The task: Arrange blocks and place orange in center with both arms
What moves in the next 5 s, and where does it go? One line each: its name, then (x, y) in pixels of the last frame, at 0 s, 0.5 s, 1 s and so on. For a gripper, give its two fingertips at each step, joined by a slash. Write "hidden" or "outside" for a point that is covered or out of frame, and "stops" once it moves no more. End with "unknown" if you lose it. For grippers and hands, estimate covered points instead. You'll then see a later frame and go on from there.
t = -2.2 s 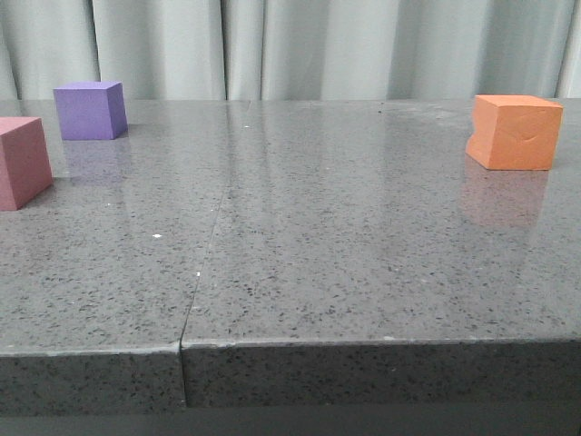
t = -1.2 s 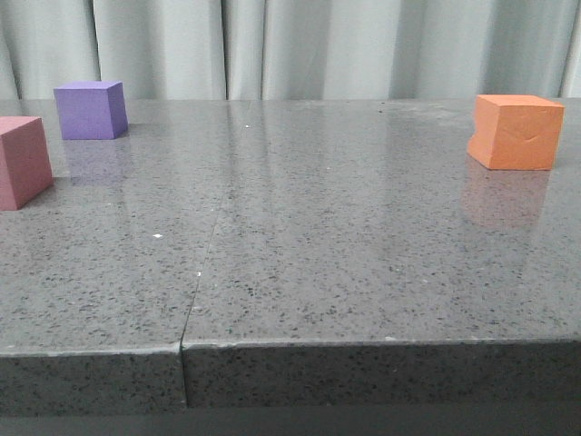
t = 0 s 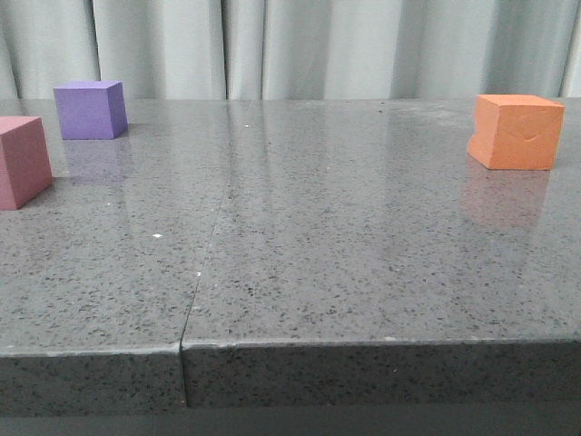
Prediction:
orange block: (516, 132) (516, 131) (516, 131) (517, 131) (517, 131) (521, 130) (507, 103) (427, 86) (311, 87) (298, 113) (290, 129)
robot's right gripper: outside outside (530, 59)/outside (486, 82)/(551, 94) (473, 131)/(535, 142) (482, 154)/(530, 161) (475, 137)/(523, 144) (380, 96)/(426, 105) (272, 113)/(318, 124) (261, 138)/(306, 148) (251, 136)/(306, 149)

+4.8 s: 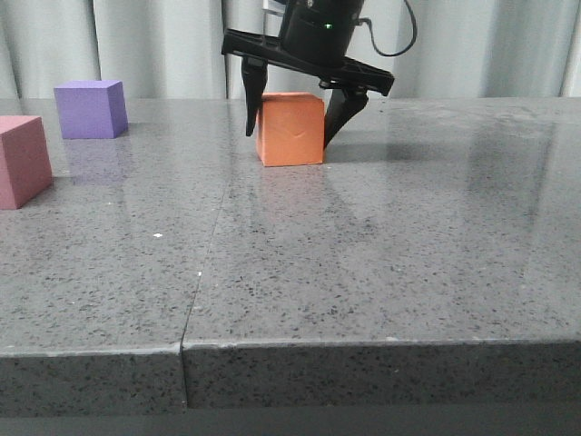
robot's right gripper: (254, 136)/(308, 149) (251, 119)/(306, 134) (268, 25)/(321, 42) outside outside (478, 19)/(481, 19) outside outside outside stops

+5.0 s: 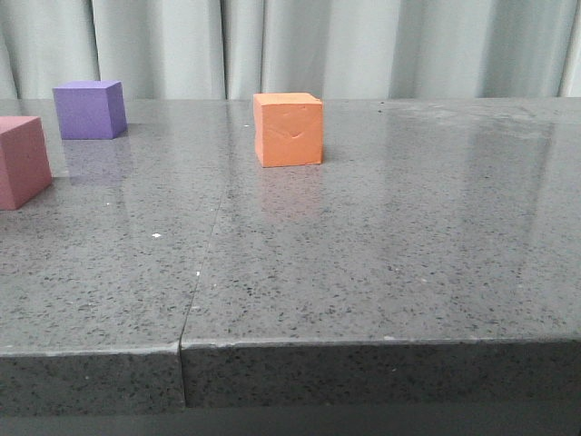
orange block: (289, 129) (289, 129) (289, 129) (289, 129) (289, 129) (289, 129) (289, 129) (289, 129) (233, 99) (163, 62) (97, 44)
robot's left gripper: outside outside outside (222, 4)/(247, 18) (265, 51)/(286, 63) (274, 97)/(294, 110) (277, 110)/(296, 122) (279, 112)/(293, 120) (253, 62)/(275, 63) (163, 31)/(196, 33) (89, 25)/(131, 32)

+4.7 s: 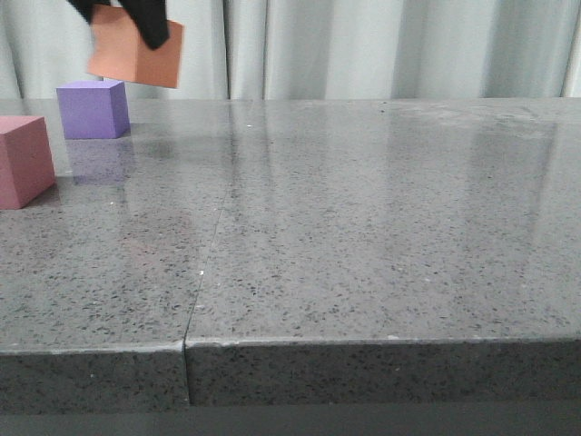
orange block: (135, 47) (72, 42) (40, 58) (54, 104) (60, 124) stops
robot's left gripper: (116, 29)/(154, 35) (61, 23)/(105, 29) (20, 57)/(68, 59) (42, 105)/(87, 104) (40, 109)/(91, 107) (29, 99)/(93, 97) (4, 31)/(43, 31) outside outside outside outside

